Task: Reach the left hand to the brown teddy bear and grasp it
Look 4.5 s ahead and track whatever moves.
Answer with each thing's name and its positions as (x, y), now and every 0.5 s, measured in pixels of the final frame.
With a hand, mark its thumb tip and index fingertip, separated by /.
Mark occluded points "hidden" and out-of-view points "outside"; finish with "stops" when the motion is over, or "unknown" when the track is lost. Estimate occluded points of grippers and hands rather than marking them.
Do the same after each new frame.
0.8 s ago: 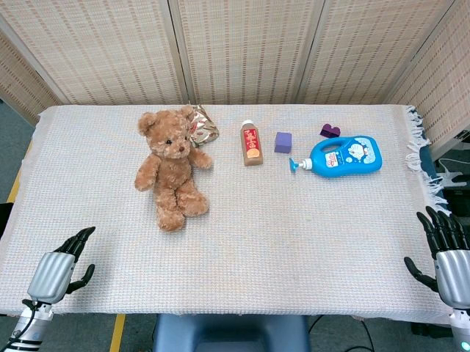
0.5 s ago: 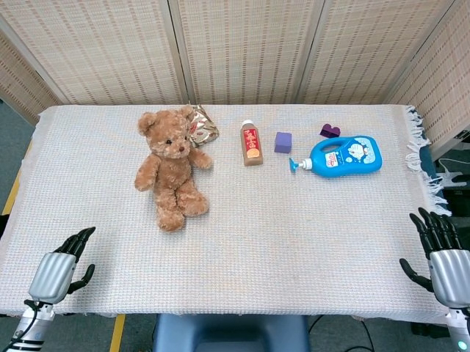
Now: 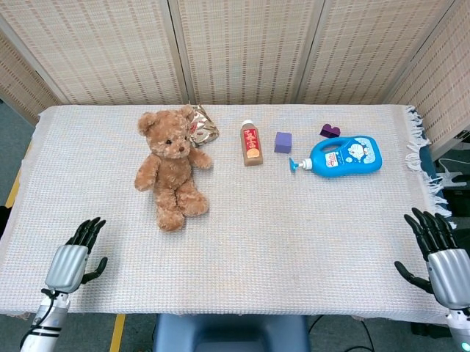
left robot hand: (106, 258)/(105, 221) (123, 229)/(113, 192) (149, 206)/(134, 172) (166, 194)/(149, 161) (164, 188)/(145, 158) (159, 191)/(145, 167) (156, 194)/(147, 175) (156, 194)/(148, 175) (157, 195)/(149, 175) (159, 197)/(151, 178)
right robot hand: (396, 263)/(405, 216) (393, 265)/(401, 216) (392, 266)/(399, 216) (393, 265)/(401, 216) (391, 265)/(397, 216) stops

